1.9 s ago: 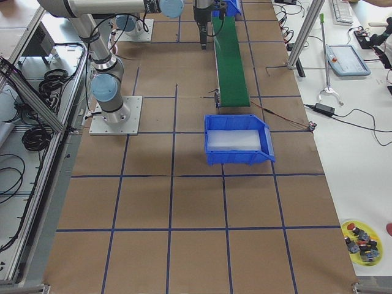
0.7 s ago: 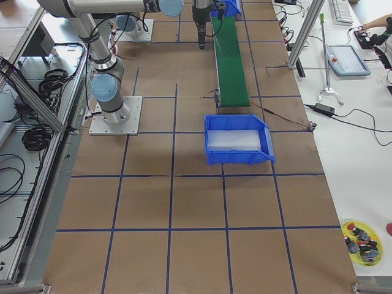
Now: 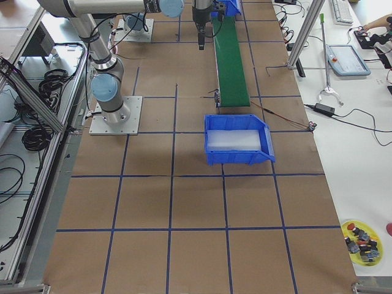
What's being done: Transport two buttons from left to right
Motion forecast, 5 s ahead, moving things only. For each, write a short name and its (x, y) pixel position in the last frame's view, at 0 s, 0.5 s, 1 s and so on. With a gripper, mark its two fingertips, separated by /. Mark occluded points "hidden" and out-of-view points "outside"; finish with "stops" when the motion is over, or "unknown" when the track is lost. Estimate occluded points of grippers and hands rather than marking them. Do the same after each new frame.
robot's left gripper: outside outside outside outside (205, 2)/(205, 8) (205, 5)/(205, 11) (206, 6)/(206, 11) (208, 7)/(208, 9) outside outside outside

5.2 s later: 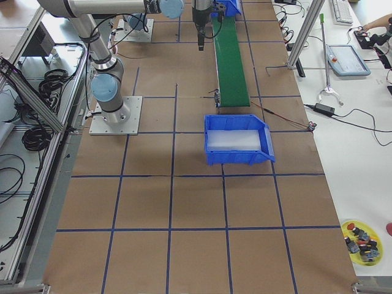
yellow-capped push button: hidden hidden (223, 12) (224, 16) (224, 20) (225, 24) (225, 26) (225, 28) (225, 30) (225, 32) (226, 34)
robot's left gripper: outside outside/(222, 2) (222, 13)/(223, 15) (223, 21)/(224, 24) (223, 18)/(225, 23) (225, 4)/(227, 11) outside outside outside outside outside

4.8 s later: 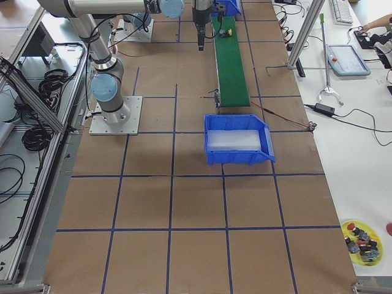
yellow-capped push button: (225, 33) (226, 35) (226, 37) (226, 39) (226, 42) (227, 44) (227, 46) (228, 48) (228, 51) (228, 53) (229, 56)
robot's left gripper: outside outside (222, 0)/(223, 6) (220, 5)/(221, 11) (221, 8)/(221, 10) (222, 2)/(222, 5) outside outside outside (224, 6)/(225, 9) (226, 17)/(227, 21)

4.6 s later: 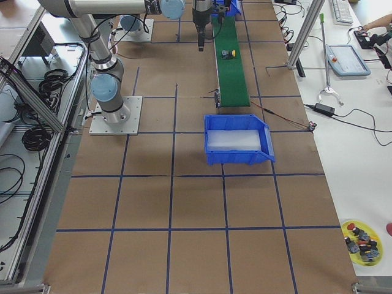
yellow-capped push button: (228, 54) (229, 56) (229, 59) (230, 62) (230, 64) (231, 67) (231, 70) (231, 73) (232, 75) (232, 78) (233, 81)
red-capped push button: (224, 9) (224, 14) (224, 19) (224, 23) (224, 25) hidden hidden hidden hidden hidden hidden
robot's left gripper: (225, 10)/(226, 13) (225, 19)/(226, 22) (225, 19)/(225, 23) (227, 5)/(230, 12) outside outside outside stops
robot's right gripper: (202, 39)/(201, 51) (202, 39)/(201, 51) (202, 39)/(201, 51) (202, 39)/(201, 51) (202, 40)/(201, 52) (210, 43)/(210, 55) (229, 52)/(229, 64) (239, 59)/(240, 70) (235, 61)/(236, 73) (231, 68)/(232, 80) (233, 74)/(234, 85)

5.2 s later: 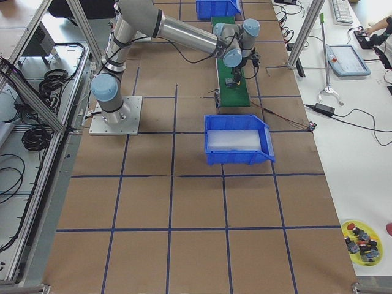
yellow-capped push button: (233, 82) (234, 85) (237, 87) (240, 95) (234, 112) (229, 129) (226, 138) (223, 140) stops
robot's right gripper: (233, 75)/(234, 85) (233, 83)/(234, 89) (237, 84)/(238, 88) (247, 91)/(248, 96) (238, 110)/(239, 115) (229, 128)/(230, 135) (226, 138)/(226, 145) (222, 139)/(223, 146) (225, 131)/(227, 145) (232, 112)/(235, 127) (235, 78)/(238, 91)

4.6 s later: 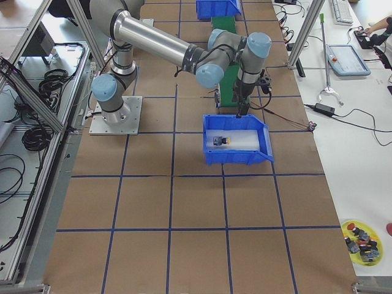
red-capped push button: hidden hidden hidden (230, 67) (231, 70) (231, 72) (232, 75) (232, 77) (233, 80) (234, 84) (240, 97)
robot's right gripper: (234, 104)/(238, 119) (235, 70)/(237, 82) (232, 56)/(233, 67) (231, 59)/(231, 71) (233, 64)/(233, 76) (235, 67)/(235, 78) (236, 68)/(236, 79) (234, 69)/(234, 80) (231, 74)/(230, 85) (231, 84)/(231, 89) (239, 87)/(239, 93)

